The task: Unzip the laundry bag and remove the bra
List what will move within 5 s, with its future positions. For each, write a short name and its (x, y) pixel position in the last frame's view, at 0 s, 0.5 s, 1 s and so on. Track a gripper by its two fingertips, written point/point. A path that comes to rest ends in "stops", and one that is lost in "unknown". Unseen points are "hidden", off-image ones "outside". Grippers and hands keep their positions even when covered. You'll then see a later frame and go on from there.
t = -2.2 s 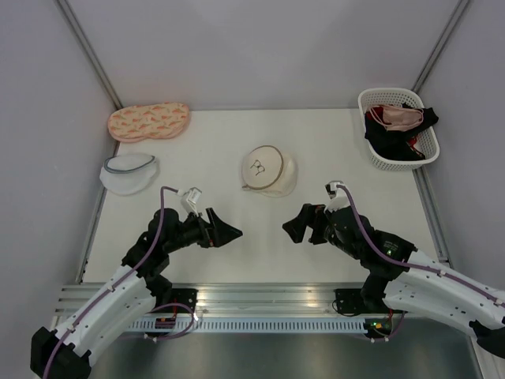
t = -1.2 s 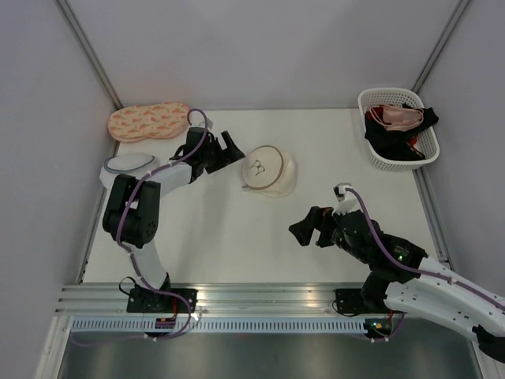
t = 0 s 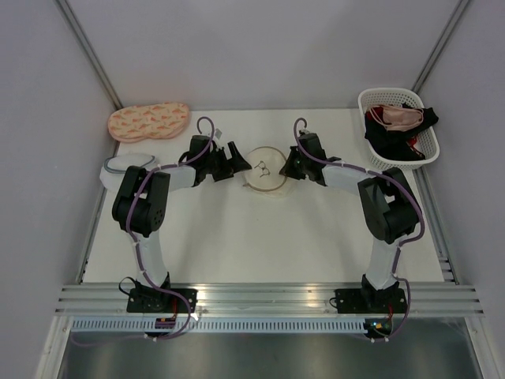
round beige mesh laundry bag: (269, 171) (270, 172) (267, 177) (256, 190) (243, 196) (243, 200) (244, 204) (244, 203) (246, 204) (261, 200) (274, 199)
robot's left gripper: (234, 175)/(251, 167) (241, 170)/(256, 164) (256, 178)/(256, 178) (245, 198)/(245, 198) (237, 209)/(237, 209) (235, 210)/(235, 210) (238, 215)/(238, 215) (240, 214)/(240, 214) (241, 217)/(241, 217) (252, 209)/(252, 209) (235, 200)/(254, 194)
robot's right gripper: (281, 172)/(281, 172) (283, 176)/(283, 176) (282, 177)/(282, 177) (264, 192)/(277, 189) (250, 237)/(261, 232) (245, 242)/(257, 236) (246, 229)/(254, 225) (248, 228)/(248, 228) (264, 229)/(264, 229) (283, 228)/(283, 228) (280, 226)/(280, 226)

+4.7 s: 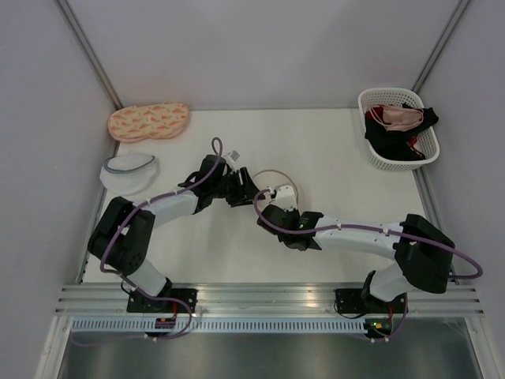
round beige mesh laundry bag: (277, 193) (271, 203) (262, 213) (262, 216) (264, 213) (270, 208) (267, 218) (274, 229) (275, 229) (268, 223) (261, 216)
robot's left gripper: (254, 201)/(264, 197) (231, 213)/(249, 204) (238, 235)/(252, 221) (251, 217)/(252, 217) (252, 207)/(252, 207) (251, 196)/(267, 192) (227, 219)/(244, 207) (245, 223)/(258, 208) (254, 220)/(266, 211) (262, 215)/(262, 215) (249, 204)/(249, 204)
robot's right gripper: (287, 227)/(287, 227) (265, 234)/(265, 234) (249, 246)/(249, 246) (252, 244)/(252, 244) (291, 225)/(291, 225) (301, 214)/(301, 214) (269, 234)/(269, 234) (258, 244)/(258, 244) (258, 245)/(258, 245) (260, 245)/(260, 245) (280, 249)/(280, 249)

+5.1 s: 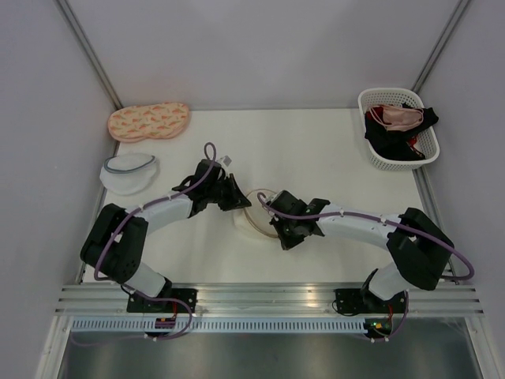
robot's left gripper: (249, 204)/(249, 204) (242, 200)/(259, 197) (219, 215)/(235, 204) (232, 231)/(247, 217) (244, 222)/(244, 222) (243, 221)/(243, 221) (234, 227)/(249, 216) (215, 218)/(230, 207) (216, 226)/(234, 214) (220, 222)/(237, 211) (226, 219)/(243, 210)
robot's right gripper: (284, 247)/(284, 247) (295, 230)/(295, 230) (272, 234)/(272, 234) (258, 244)/(258, 244) (254, 251)/(254, 251) (275, 247)/(275, 247) (290, 233)/(290, 233) (302, 224)/(303, 224) (298, 224)/(319, 218) (263, 216)/(282, 210) (252, 212)/(269, 206)

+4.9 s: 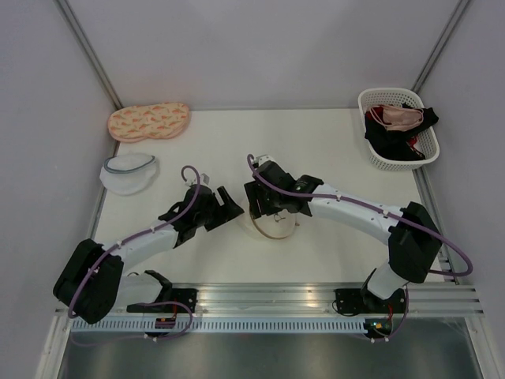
round beige mesh laundry bag: (267, 216) (269, 216) (270, 217) (271, 216) (271, 216) (282, 219) (288, 220) (288, 221) (288, 227) stops
robot's left gripper: (225, 219)/(242, 210) (243, 216)/(244, 215) (246, 216)/(246, 216) (246, 217)/(246, 217) (245, 219)/(245, 219) (243, 221)/(243, 221) stops
robot's right gripper: (252, 211)/(269, 205) (255, 212)/(268, 208) (251, 215)/(263, 211) (256, 222)/(256, 222) (276, 205)/(276, 205) (323, 195)/(346, 196) (268, 216)/(285, 213) (257, 227)/(271, 224) (264, 238)/(264, 238) (262, 223)/(262, 223) (262, 205)/(268, 204)

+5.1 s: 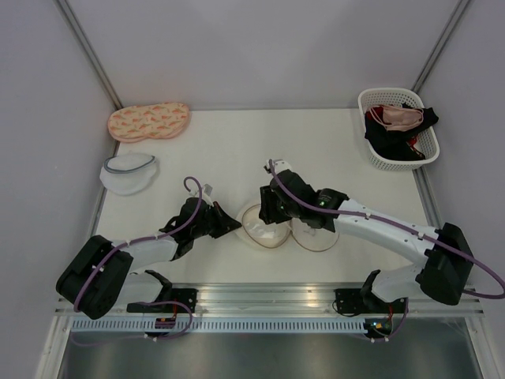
round beige mesh laundry bag: (286, 227) (287, 229) (288, 238) (286, 234) (287, 232) (287, 232) (286, 234) (286, 235) (289, 240) (283, 227) (278, 237)
white bra: (265, 227) (265, 228) (263, 235) (262, 230) (264, 226) (264, 229) (264, 234) (264, 231) (273, 223) (275, 203) (269, 212)
robot's left gripper: (240, 224)/(240, 224) (240, 224)/(240, 224) (239, 224)/(239, 224) (240, 225)/(240, 225) (241, 224)/(241, 224) (237, 227)/(241, 224) (236, 227)/(240, 225) (236, 227)/(239, 225) (236, 227)/(239, 225) (235, 228)/(239, 226) (233, 217)/(240, 213)
robot's right gripper: (260, 215)/(270, 212) (255, 241)/(266, 236) (257, 249)/(257, 249) (256, 232)/(256, 232) (272, 214)/(272, 214) (270, 213)/(270, 212) (259, 245)/(268, 240) (263, 241)/(263, 241) (271, 207)/(271, 207) (282, 184)/(282, 184) (269, 191)/(269, 191)

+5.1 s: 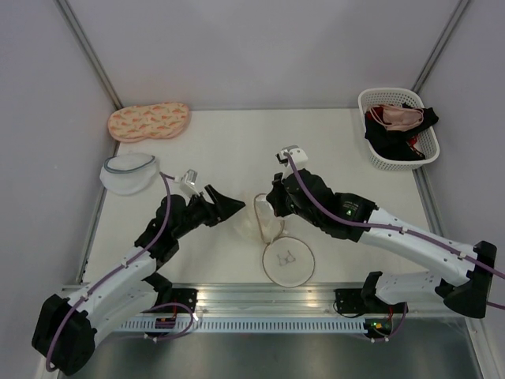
white bra: (267, 215) (261, 215) (263, 212) (269, 205) (298, 163) (350, 112) (414, 80) (444, 55) (457, 46) (434, 71) (409, 98)
robot's left gripper: (233, 208)/(244, 203) (234, 221)/(253, 221) (213, 222)/(235, 220) (219, 224)/(235, 222) (222, 224)/(237, 223) (225, 221)/(239, 220) (225, 224)/(239, 223) (222, 233)/(236, 231) (221, 237)/(235, 235) (226, 238)/(239, 236) (229, 236)/(242, 234)
robot's right gripper: (268, 196)/(268, 196) (263, 195)/(263, 195) (264, 190)/(264, 190) (279, 173)/(279, 173) (313, 111)/(313, 111) (389, 47)/(389, 47) (450, 22)/(450, 22) outside outside (456, 36)/(456, 36) (415, 82)/(419, 87)

